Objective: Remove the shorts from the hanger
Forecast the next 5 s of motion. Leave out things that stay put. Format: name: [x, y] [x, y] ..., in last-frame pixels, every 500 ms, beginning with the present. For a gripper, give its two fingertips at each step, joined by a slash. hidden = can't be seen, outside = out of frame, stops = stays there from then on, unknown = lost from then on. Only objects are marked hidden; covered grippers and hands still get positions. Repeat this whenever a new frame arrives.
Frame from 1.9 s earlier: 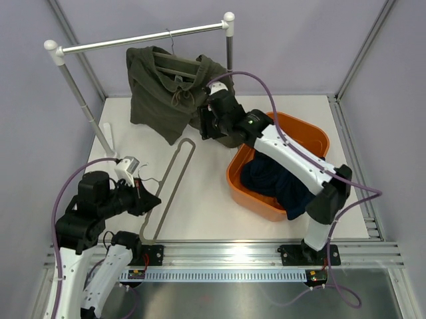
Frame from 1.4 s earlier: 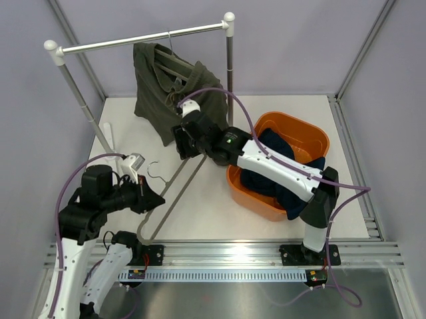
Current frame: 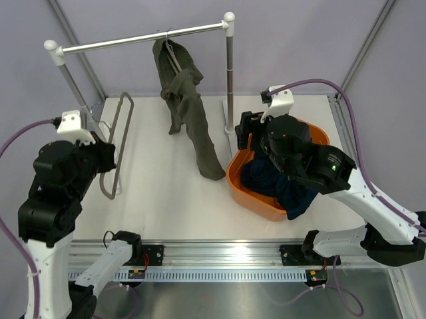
grey hanger: [115, 145] [115, 116] [111, 91] [110, 67] [115, 62] [113, 77] [113, 82] [114, 81] [112, 80] [115, 80] [116, 79]
robot's left gripper: [112, 145]/[113, 144] [119, 105]/[120, 105] [108, 88]/[109, 88] [108, 70]/[109, 70] [116, 70]/[117, 70] [110, 77]/[114, 77] [94, 76]/[101, 74] [86, 71]/[105, 66] [149, 56]/[167, 54] [167, 53]/[183, 50] [169, 59]/[183, 55]
robot's right gripper: [237, 127]/[259, 123] [253, 135]/[275, 131] [246, 135]/[267, 133] [240, 135]/[260, 132] [240, 136]/[260, 133] [240, 137]/[260, 134] [240, 138]/[259, 134] [240, 138]/[260, 134] [246, 140]/[266, 137] [251, 145]/[271, 141] [251, 145]/[271, 141]

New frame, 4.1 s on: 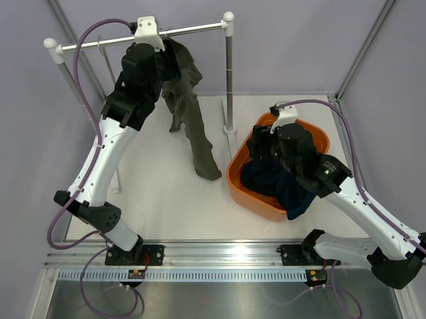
olive green shorts: [187, 109] [187, 109] [185, 105] [179, 102] [172, 101] [168, 119] [175, 161] [179, 180] [184, 188] [188, 187] [182, 192]
grey hanger: [176, 66] [176, 66] [174, 66] [170, 65] [165, 63] [164, 80] [183, 130] [193, 160] [197, 174] [195, 176] [182, 177]
robot's left gripper: [159, 58]/[175, 56] [169, 55]/[184, 51] [169, 60]/[180, 57] [166, 61]/[167, 61] [162, 59]/[163, 59] [164, 77]/[165, 77] [184, 125]/[184, 126] [193, 160]/[193, 160] [198, 168]/[198, 169] [193, 177]/[194, 177] [181, 180]/[181, 180]
robot's right gripper: [248, 142]/[268, 138] [251, 145]/[271, 141] [251, 145]/[271, 141] [251, 147]/[270, 144] [250, 148]/[269, 145] [250, 148]/[269, 145] [244, 149]/[260, 145] [219, 158]/[236, 150] [224, 154]/[226, 153] [241, 134]/[241, 134] [226, 138]/[226, 138]

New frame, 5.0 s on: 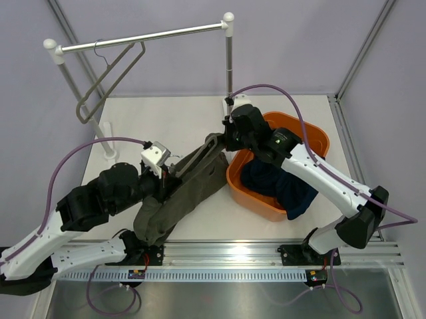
olive green shorts: [182, 192] [176, 194] [176, 209] [197, 181] [324, 108] [279, 149] [274, 164] [272, 173] stops
grey hanger: [181, 177] [176, 171] [169, 149] [156, 140] [152, 147] [157, 153] [169, 162] [180, 177] [192, 186] [209, 195] [198, 196]
robot's left gripper: [180, 180]/[181, 180] [174, 172]/[175, 173] [177, 146]/[177, 146] [156, 141]/[156, 141] [153, 147]/[154, 147] [158, 152]/[158, 152] [172, 159]/[172, 159] [184, 174]/[184, 175] [195, 184]/[196, 184] [212, 194]/[213, 194] [201, 192]/[201, 193]
robot's right gripper: [225, 139]/[225, 139] [214, 151]/[214, 151] [181, 200]/[181, 200] [223, 114]/[223, 114] [352, 67]/[352, 67] [277, 86]/[277, 86] [282, 153]/[282, 153] [273, 162]/[288, 165] [277, 149]/[293, 152] [243, 141]/[259, 139] [223, 156]/[238, 153]

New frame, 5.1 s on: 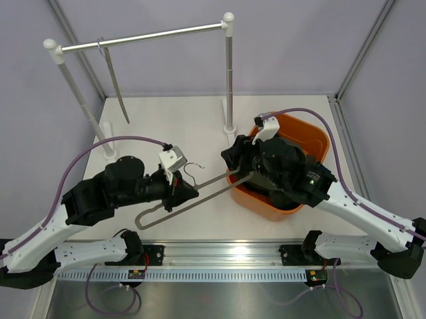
grey hanger: [195, 196] [188, 197] [177, 181] [165, 145] [175, 109] [170, 84] [160, 70] [158, 66] [159, 69] [156, 73] [153, 69]
robot's left gripper: [198, 191]/[198, 192] [189, 191]/[190, 191] [188, 182]/[188, 183] [160, 138]/[161, 138] [180, 101]/[181, 101] [167, 79]/[168, 79] [159, 63]/[159, 63] [160, 61]/[161, 61] [160, 63]/[161, 63] [157, 67]/[158, 67] [155, 68]/[157, 68]
robot's right gripper: [223, 153]/[238, 151] [216, 151]/[231, 149] [221, 143]/[238, 141] [255, 134]/[276, 132] [265, 134]/[287, 133] [262, 136]/[284, 134] [253, 134]/[273, 132] [250, 135]/[270, 132] [249, 138]/[269, 135] stops

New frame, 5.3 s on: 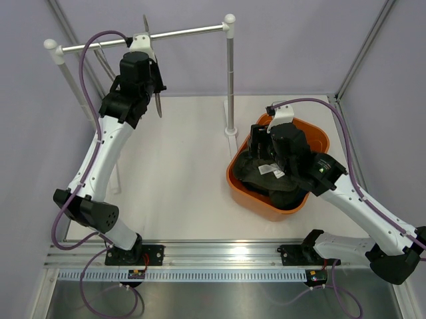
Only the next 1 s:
grey hanger: [152, 66] [152, 72] [153, 79]
robot's left gripper: [155, 76]/[158, 76] [153, 79]/[158, 78] [139, 78]/[156, 76]

